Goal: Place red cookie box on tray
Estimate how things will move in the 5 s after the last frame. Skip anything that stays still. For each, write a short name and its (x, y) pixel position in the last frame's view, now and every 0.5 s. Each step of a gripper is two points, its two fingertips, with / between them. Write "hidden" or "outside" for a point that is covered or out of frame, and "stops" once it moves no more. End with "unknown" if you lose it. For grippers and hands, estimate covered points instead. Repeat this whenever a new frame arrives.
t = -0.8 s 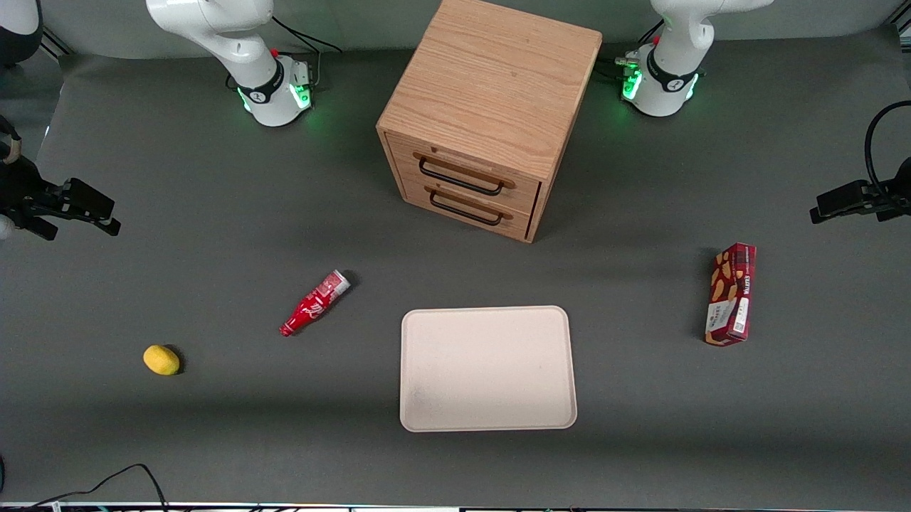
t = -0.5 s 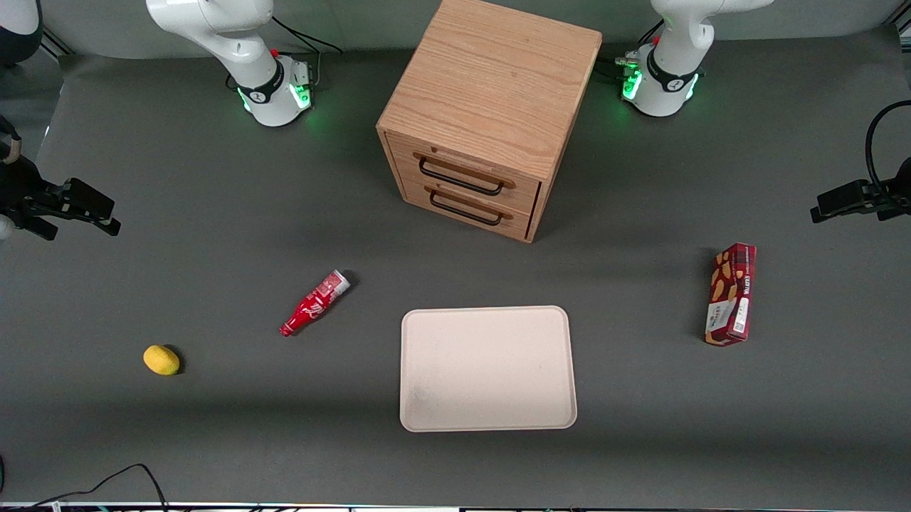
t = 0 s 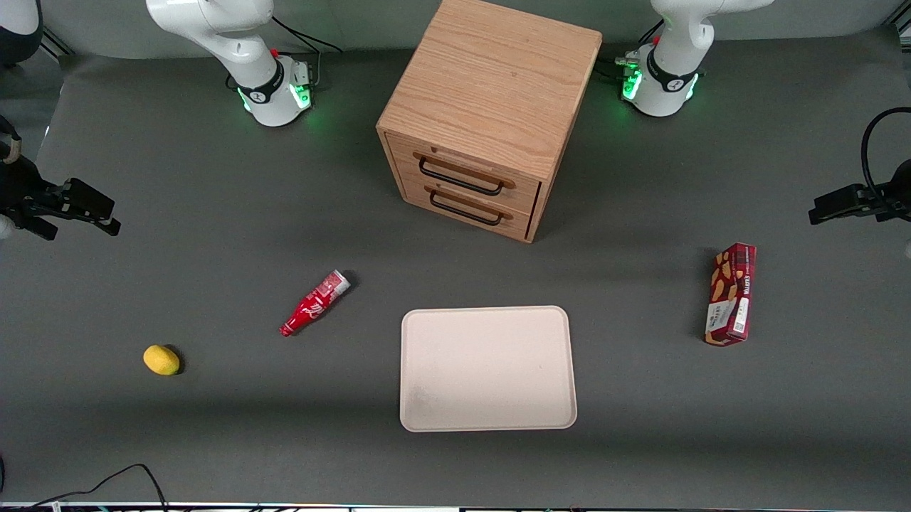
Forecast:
red cookie box: (732, 294) (732, 294) (732, 294) (732, 294) (732, 294) (732, 294) (732, 294) (732, 295) (732, 296) (761, 280) (747, 259)
gripper: (812, 219)/(874, 216) (803, 246)/(864, 248) (774, 285)/(827, 294) (753, 290)/(800, 300) (731, 290)/(774, 301) (722, 295)/(763, 307) (719, 295)/(757, 306) (729, 300)/(741, 303) (733, 301)/(736, 302) (760, 292)/(763, 293) (778, 266)/(783, 267)

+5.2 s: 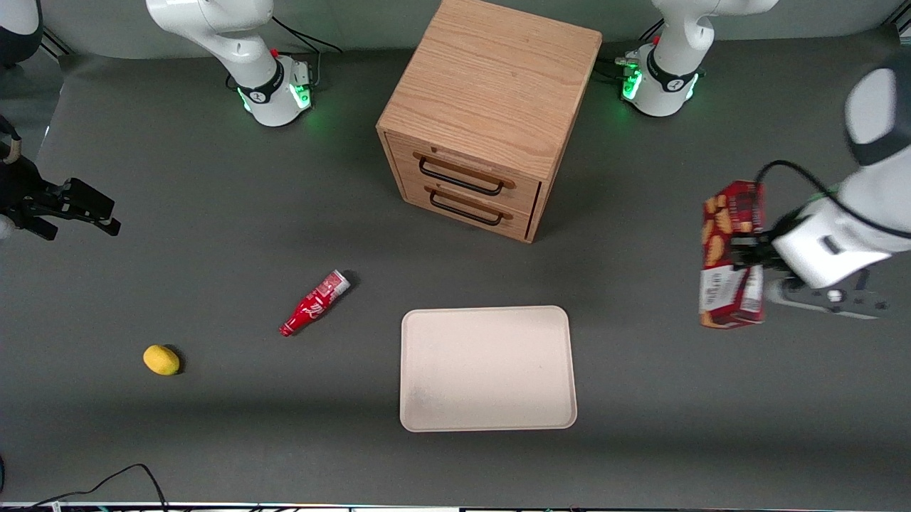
red cookie box: (732, 255) (587, 303) (557, 352) (555, 367) (554, 373) stops
gripper: (735, 266)/(740, 267) (586, 310)/(591, 310) (556, 363)/(560, 363) (551, 376)/(555, 377) (551, 382)/(554, 383) (543, 388)/(563, 390) (540, 377)/(582, 382) (578, 336)/(628, 342) (677, 273)/(735, 279) (764, 222)/(824, 221) (806, 198)/(869, 192)

